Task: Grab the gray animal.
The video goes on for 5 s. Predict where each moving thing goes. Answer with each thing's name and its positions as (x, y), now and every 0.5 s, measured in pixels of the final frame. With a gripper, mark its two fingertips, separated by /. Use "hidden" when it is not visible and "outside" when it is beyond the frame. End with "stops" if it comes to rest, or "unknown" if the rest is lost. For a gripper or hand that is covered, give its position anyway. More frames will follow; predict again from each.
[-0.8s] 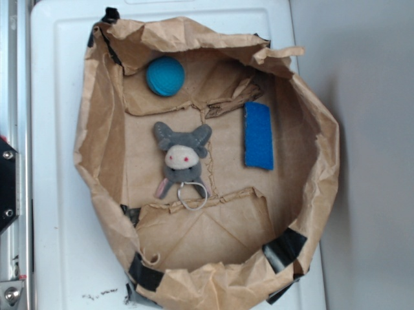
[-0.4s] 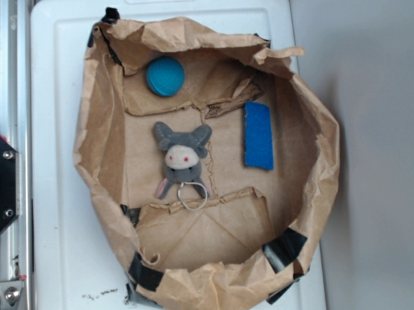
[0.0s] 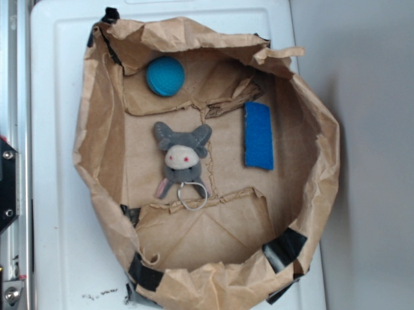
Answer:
black robot gripper: outside outside outside (111, 212)/(176, 284) (141, 173)/(206, 238) (151, 152)/(214, 210) (148, 150)/(207, 205) (151, 143)/(211, 194) (156, 133)/(218, 176) (151, 124)/(210, 160) (153, 131)/(204, 164)

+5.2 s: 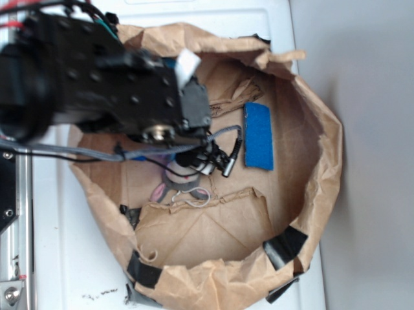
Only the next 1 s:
black robot gripper: (154, 134)/(201, 165) (162, 141)/(207, 170) (171, 153)/(193, 169)

